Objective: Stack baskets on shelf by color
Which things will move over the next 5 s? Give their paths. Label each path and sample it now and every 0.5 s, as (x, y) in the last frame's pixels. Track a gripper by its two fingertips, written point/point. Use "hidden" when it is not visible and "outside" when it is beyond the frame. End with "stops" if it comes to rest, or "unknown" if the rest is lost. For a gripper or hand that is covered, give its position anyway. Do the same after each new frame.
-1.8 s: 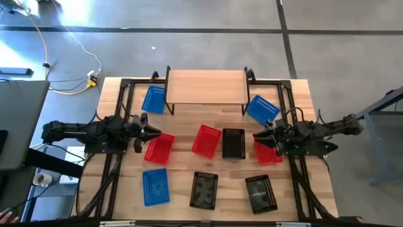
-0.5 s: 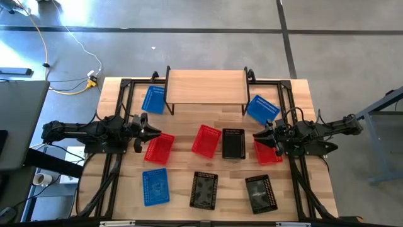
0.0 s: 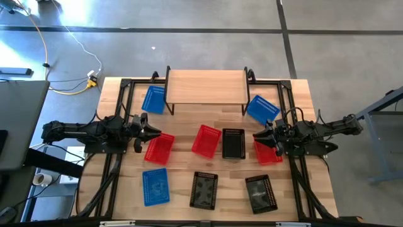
robot's left gripper: (162, 133)/(161, 136) (162, 133)/(161, 136) (162, 127)/(162, 129) (161, 119)/(162, 122) (159, 116)/(160, 118) (166, 109)/(167, 111) (182, 118)/(185, 120) (189, 128)/(193, 130) (192, 135)/(195, 137) (193, 139)/(196, 141) (195, 141)/(196, 142)

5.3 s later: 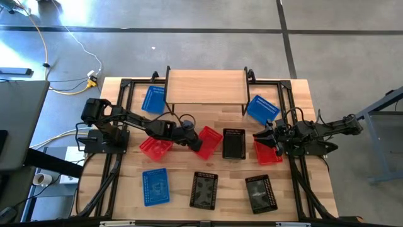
red plastic basket: (206, 143) (207, 139) (204, 118) (196, 96) (185, 83) (182, 83) (182, 84) stops
robot's left gripper: (196, 141)/(197, 141) (197, 138)/(197, 139) (199, 125)/(199, 125) (183, 94)/(183, 94) (176, 84)/(176, 84) (171, 86)/(172, 86) (171, 87)/(172, 87) (170, 87)/(172, 87) (171, 87)/(173, 87) (168, 84)/(170, 84) (170, 88)/(172, 89)
robot's right gripper: (254, 139)/(253, 136) (254, 139)/(253, 136) (254, 139)/(253, 136) (254, 139)/(253, 136) (254, 139)/(253, 136) (254, 139)/(253, 136) (254, 139)/(253, 136) (254, 139)/(253, 136) (254, 138)/(253, 136) (258, 134)/(256, 132) (265, 121)/(263, 120)

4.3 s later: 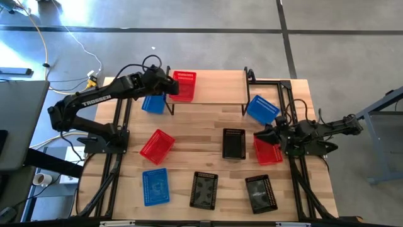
black plastic basket: (234, 144) (234, 144) (234, 144) (234, 144) (234, 144) (234, 144) (234, 144) (230, 144) (228, 122) (226, 94) (225, 66)
robot's left gripper: (169, 85)/(171, 85) (169, 85)/(170, 86) (174, 92)/(175, 93) (176, 96)/(177, 98) stops
robot's right gripper: (256, 136)/(254, 135) (264, 125)/(262, 123) (255, 125)/(255, 124) (244, 143)/(246, 143) (241, 149)/(244, 149) (241, 150)/(245, 151) (242, 153)/(245, 153) (240, 153)/(240, 153) (226, 139)/(226, 139) (224, 104)/(224, 104) (230, 77)/(230, 77)

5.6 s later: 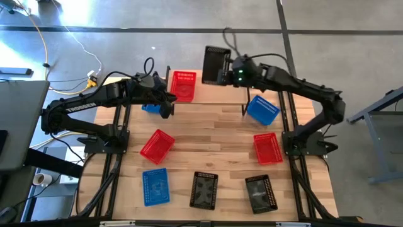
black plastic basket: (216, 66) (210, 81) (211, 84) stops
robot's left gripper: (176, 97)/(177, 98) (176, 97)/(177, 98) (176, 96)/(177, 98) (176, 96)/(177, 97) (176, 96)/(177, 97) (175, 95)/(177, 98) (172, 107)/(175, 111) (161, 129)/(164, 133) (156, 148)/(160, 150) (148, 164)/(154, 166) (141, 177)/(147, 178)
robot's right gripper: (223, 78)/(223, 78) (220, 92)/(220, 92) (219, 94)/(219, 94) (219, 94)/(219, 94) (218, 93)/(220, 94) (219, 91)/(222, 91) (227, 87)/(229, 87) (230, 87)/(233, 86) (227, 94)/(229, 93) stops

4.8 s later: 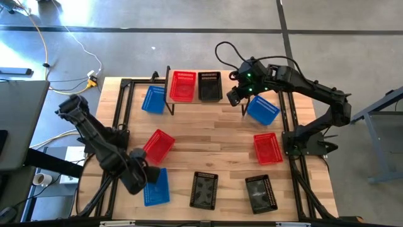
blue plastic basket: (156, 187) (156, 187) (156, 187) (156, 187) (161, 192) (166, 179) (178, 153) (191, 125) (206, 112) (210, 108) (212, 107)
robot's left gripper: (143, 173)/(149, 175) (139, 179)/(146, 181) (140, 182)/(146, 183) (144, 184)/(146, 184) (150, 186)/(150, 186) (154, 175)/(154, 175) (169, 147)/(169, 147) (180, 118)/(180, 118) (196, 104)/(196, 104) (202, 100)/(202, 100) (202, 99)/(203, 100)
robot's right gripper: (227, 95)/(229, 94) (227, 95)/(229, 94) (227, 96)/(229, 94) (226, 98)/(228, 97) (226, 100)/(227, 99) (224, 112)/(225, 110) (224, 117)/(224, 114) (222, 115)/(226, 111) (221, 110)/(225, 106) (221, 108)/(225, 104) (222, 106)/(223, 105)

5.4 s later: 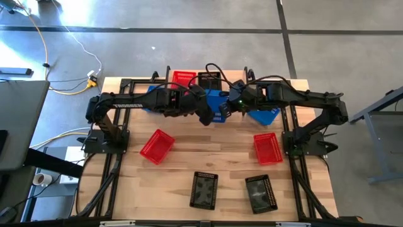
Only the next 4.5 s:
blue plastic basket: (215, 106) (216, 104) (218, 102) (221, 97) (228, 86) (236, 78) (238, 78) (234, 83) stops
robot's left gripper: (203, 101)/(206, 104) (203, 101)/(207, 105) (206, 103)/(209, 108) (199, 98)/(202, 104) (195, 94)/(198, 99) (193, 85)/(196, 90) (192, 83)/(195, 88) (191, 80)/(194, 86) (190, 78)/(193, 83) (190, 77)/(193, 83)
robot's right gripper: (225, 103)/(225, 103) (226, 97)/(226, 97) (229, 95)/(229, 95) (232, 91)/(232, 91) (240, 80)/(240, 80) (247, 71)/(247, 71) (250, 71)/(250, 71) (243, 77)/(243, 77) (246, 74)/(246, 74) (248, 74)/(248, 74)

